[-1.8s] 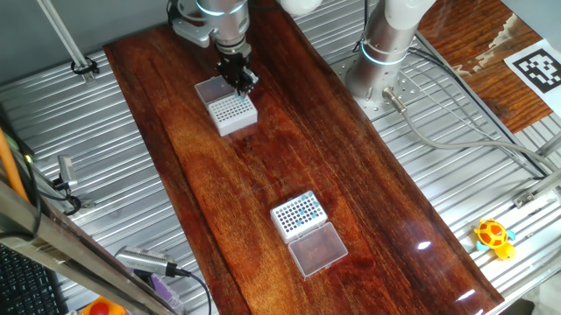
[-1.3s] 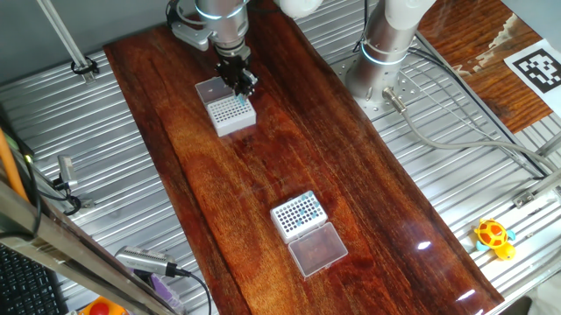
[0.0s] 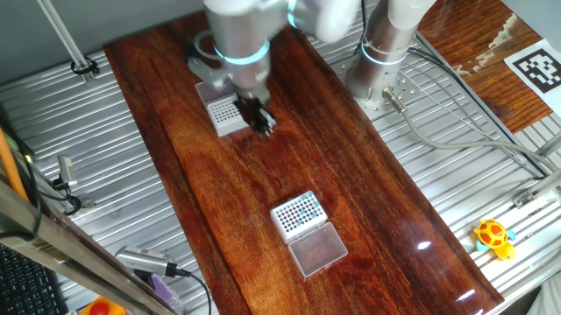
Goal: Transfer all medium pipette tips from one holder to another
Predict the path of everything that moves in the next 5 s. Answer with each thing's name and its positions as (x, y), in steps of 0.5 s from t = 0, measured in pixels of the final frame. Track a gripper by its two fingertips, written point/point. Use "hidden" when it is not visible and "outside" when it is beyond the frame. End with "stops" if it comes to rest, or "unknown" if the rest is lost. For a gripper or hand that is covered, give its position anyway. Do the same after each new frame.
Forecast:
blue pipette tip: (304, 199) (304, 199) (304, 199) (304, 199) (304, 199) (304, 199) (303, 196) (302, 192) (302, 187) (294, 172) (280, 150)
gripper: (263, 136)/(258, 132) (264, 139)/(263, 138) (275, 153)/(275, 153) (298, 186)/(298, 186) (307, 197)/(307, 197) (308, 199)/(303, 194) (305, 197)/(301, 194) (303, 191)/(302, 190) (302, 183)/(301, 182) (298, 170)/(296, 169) (283, 146)/(281, 145)

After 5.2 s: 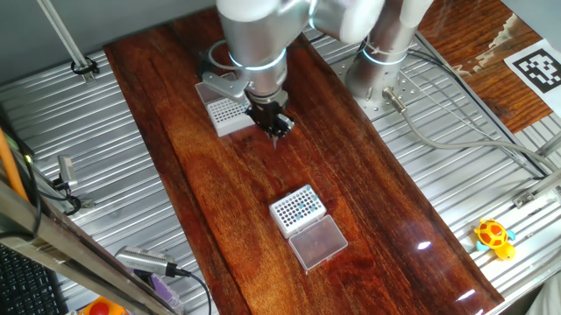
blue pipette tip: (274, 141) (266, 130) (256, 117) (240, 110) (239, 104) (238, 99) (237, 95) (236, 92) (236, 93) stops
gripper: (274, 136)/(272, 135) (273, 135)/(271, 134) (254, 115)/(252, 114) (240, 105)/(238, 104) (237, 98)/(235, 97) (232, 88)/(231, 87) (235, 87)/(233, 86) (234, 86)/(233, 86) (234, 88)/(233, 88) (235, 91)/(233, 90) (237, 92)/(231, 90)

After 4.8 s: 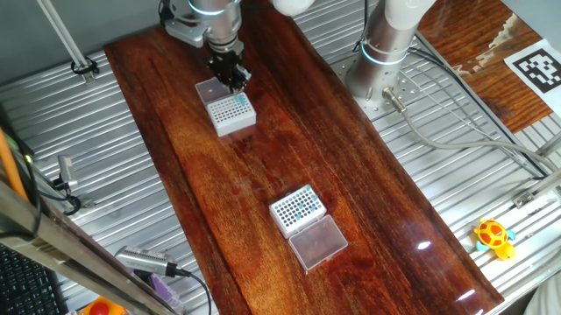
gripper: (235, 92)/(233, 91) (238, 96)/(232, 93) (250, 121)/(245, 117) (272, 143)/(267, 138) (274, 144)/(269, 140) (272, 142)/(272, 142) (294, 168)/(288, 165) (309, 186)/(303, 182) (313, 186)/(307, 181) stops

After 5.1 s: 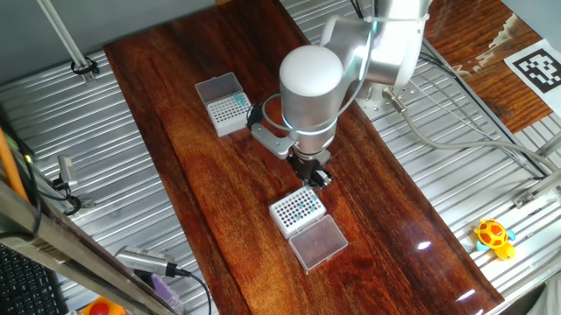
blue pipette tip: (309, 188) (306, 179) (299, 168) (280, 145) (272, 136) (260, 120) (247, 104) (240, 95) (234, 89) stops
gripper: (309, 185)/(308, 183) (309, 176)/(307, 175) (298, 161)/(296, 160) (275, 132)/(273, 132) (272, 129)/(270, 128) (261, 117)/(260, 116) (239, 89)/(237, 88) (233, 83)/(231, 82) (233, 83)/(231, 82) (234, 85)/(232, 84) (234, 88)/(233, 87)

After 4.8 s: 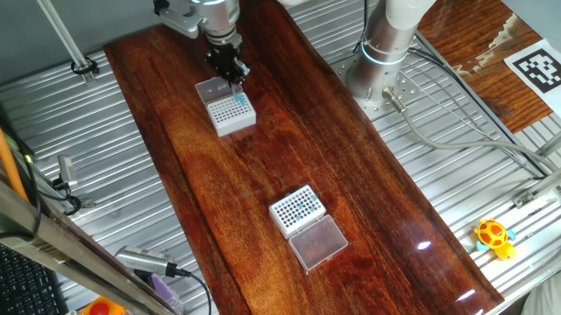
gripper: (233, 87)/(232, 86) (235, 89)/(234, 89) (236, 89)/(234, 89) (236, 89)/(234, 89) (237, 89)/(235, 88) (237, 90)/(235, 89) (237, 94)/(236, 93) (239, 96)/(234, 94) (243, 111)/(243, 111) (261, 136)/(261, 136) (263, 138)/(263, 138)

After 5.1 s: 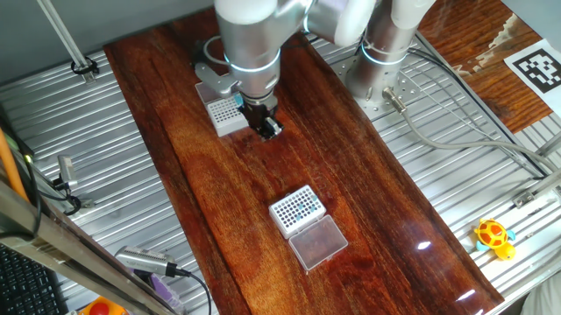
gripper: (263, 137)/(263, 137) (276, 147)/(274, 147) (308, 176)/(301, 173) (322, 189)/(315, 185) (322, 191)/(316, 187) (320, 193)/(315, 188) (318, 193)/(316, 192) (317, 193)/(316, 192) (318, 193)/(316, 192) (318, 191)/(317, 190) (318, 185)/(317, 184)

